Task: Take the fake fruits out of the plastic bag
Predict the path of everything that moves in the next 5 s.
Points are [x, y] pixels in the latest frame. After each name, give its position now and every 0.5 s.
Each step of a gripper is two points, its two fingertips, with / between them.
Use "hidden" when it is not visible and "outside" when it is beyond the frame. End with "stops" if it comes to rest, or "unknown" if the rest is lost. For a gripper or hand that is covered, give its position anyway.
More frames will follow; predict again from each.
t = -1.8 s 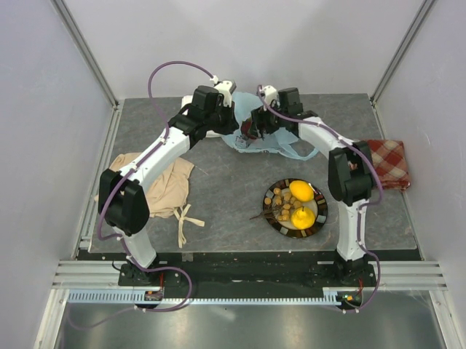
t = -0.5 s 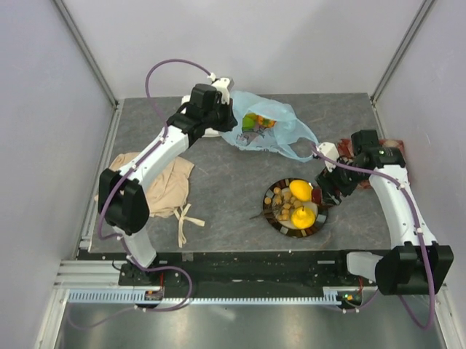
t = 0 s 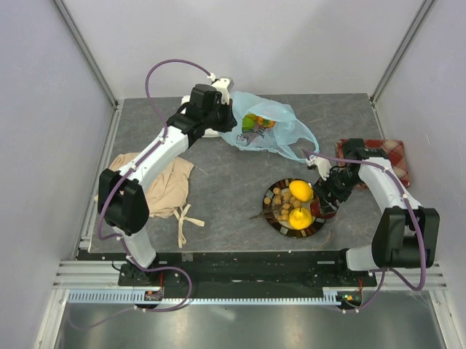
light blue plastic bag: [265, 126] [265, 126] [265, 126] [265, 127] [265, 126] [265, 121] [266, 123] [267, 123] [268, 120] [267, 116] [265, 114]
robot's left gripper: [237, 123]/[237, 123] [236, 124]/[236, 124] [237, 124]/[237, 124] [237, 128]/[237, 128] [238, 129]/[238, 129] [236, 133]/[236, 133] [237, 132]/[237, 132] [238, 127]/[238, 127] [239, 120]/[239, 120] [238, 125]/[238, 125] [237, 128]/[237, 128]
robot's right gripper: [323, 212]/[332, 199] [316, 208]/[326, 197] [313, 207]/[322, 196] [317, 167]/[330, 152] [286, 132]/[299, 122] [280, 123]/[297, 117] [273, 117]/[288, 109] [268, 117]/[278, 112] [254, 131]/[269, 124] [254, 115]/[271, 107] [253, 119]/[270, 110]

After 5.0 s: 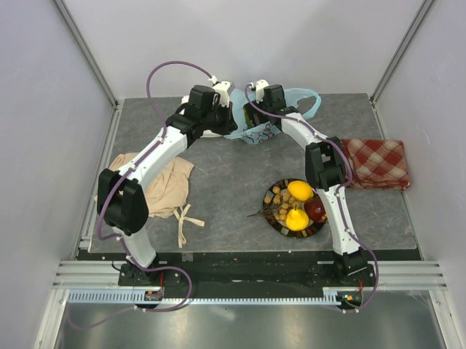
red-orange mango: hidden [262, 110] [263, 112] [268, 113] [279, 122] [296, 174] [302, 192] [293, 177] [279, 178] [279, 187] [279, 187]
robot's left gripper: [237, 127]/[237, 127] [236, 137]/[236, 137] [236, 137]/[236, 137] [236, 131]/[236, 131] [237, 127]/[237, 127] [234, 126]/[234, 126] stops
robot's right gripper: [253, 120]/[270, 111] [251, 105]/[270, 97] [256, 109]/[272, 103] [256, 113]/[270, 107] [271, 119]/[284, 110] [290, 181]/[295, 166] [296, 200]/[300, 186] [284, 180]/[290, 165] [272, 182]/[278, 169] [272, 195]/[277, 182] [271, 196]/[279, 180]

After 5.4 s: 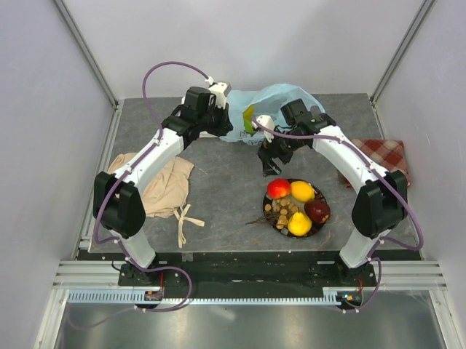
light blue plastic bag: [271, 114] [268, 117] [265, 119] [263, 123] [258, 130] [252, 135] [253, 132] [254, 133] [256, 134] stops
green starfruit: [249, 126] [248, 125] [248, 127] [243, 128] [244, 133] [247, 138] [249, 137] [243, 136] [247, 116] [274, 148] [299, 184]
yellow starfruit: [249, 112] [248, 113] [249, 115] [247, 121] [248, 126] hidden [250, 129] hidden [246, 123] stops
robot's left gripper: [232, 127]/[232, 127] [234, 129]/[234, 129] [232, 132]/[232, 132] [222, 141]/[222, 141] [221, 155]/[221, 155] [222, 143]/[222, 143] [222, 143]/[222, 143] [222, 143]/[222, 143] [222, 142]/[222, 142] [223, 139]/[223, 139] [224, 135]/[224, 135]
robot's right gripper: [264, 174]/[273, 157] [251, 130]/[263, 119] [261, 126]/[270, 121] [282, 141]/[290, 137] [259, 137]/[267, 129] [238, 146]/[250, 133] [235, 136]/[245, 126] [244, 142]/[252, 133] [245, 125]/[254, 114] [280, 154]/[285, 142] [302, 194]/[305, 182]

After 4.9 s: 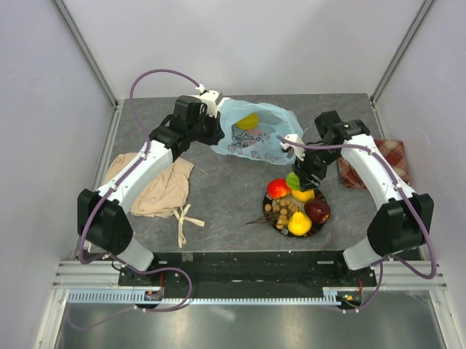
light blue plastic bag: [258, 131] [257, 131] [257, 131] [258, 131] [255, 129] [252, 119] [252, 121] [257, 132] [260, 132] stops
green starfruit: [299, 181] [299, 192] [299, 197] stops
yellow starfruit: [247, 121] [247, 121] [247, 121] [248, 122] [248, 124] [243, 124] [247, 127] [252, 135] [258, 132] [283, 167] [306, 198]
robot's right gripper: [301, 189]/[304, 176] [301, 198]/[303, 187] [299, 180]/[302, 160] [266, 142]/[274, 129] [249, 134]/[261, 120] [232, 125]/[245, 110] [244, 124]/[251, 116] [247, 132]/[251, 127] [252, 124]/[256, 120] [278, 159]/[280, 153] [299, 194]/[302, 188]

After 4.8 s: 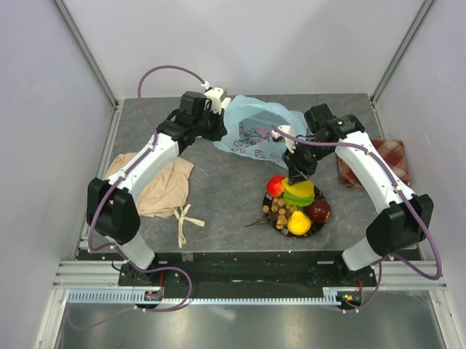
yellow starfruit: [298, 188] [311, 205] [307, 206] [304, 209] [317, 224] [342, 251] [348, 251] stops
robot's right gripper: [289, 182]/[292, 177] [302, 200]/[305, 195] [298, 200]/[300, 195] [296, 202]/[301, 192] [296, 194]/[304, 180] [303, 190]/[315, 173] [355, 223]/[364, 200] [376, 223]/[371, 199] [348, 237]/[342, 212] [346, 246]/[339, 224] [349, 247]/[341, 232]

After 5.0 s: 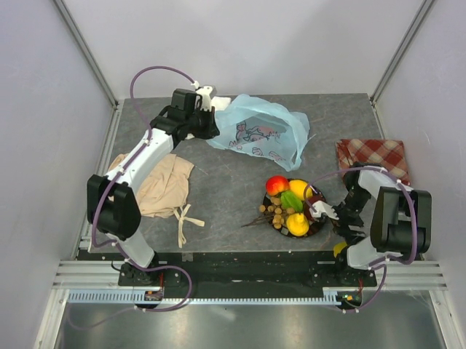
robot's left gripper: [219, 133]/[219, 133] [216, 133]/[216, 133] [216, 134]/[216, 134] [216, 136]/[216, 136] [212, 137]/[212, 137] [208, 136]/[208, 136] [208, 136]/[208, 136] [208, 134]/[208, 134] [208, 131]/[208, 131] stops
robot's right gripper: [349, 247]/[341, 232] [345, 240]/[345, 239] [353, 220]/[353, 220] [343, 234]/[344, 217] [336, 246]/[338, 228] [341, 247]/[335, 225] [343, 250]/[335, 230] [340, 243]/[345, 228] [337, 241]/[352, 231] [347, 242]/[361, 229] [355, 250]/[366, 238]

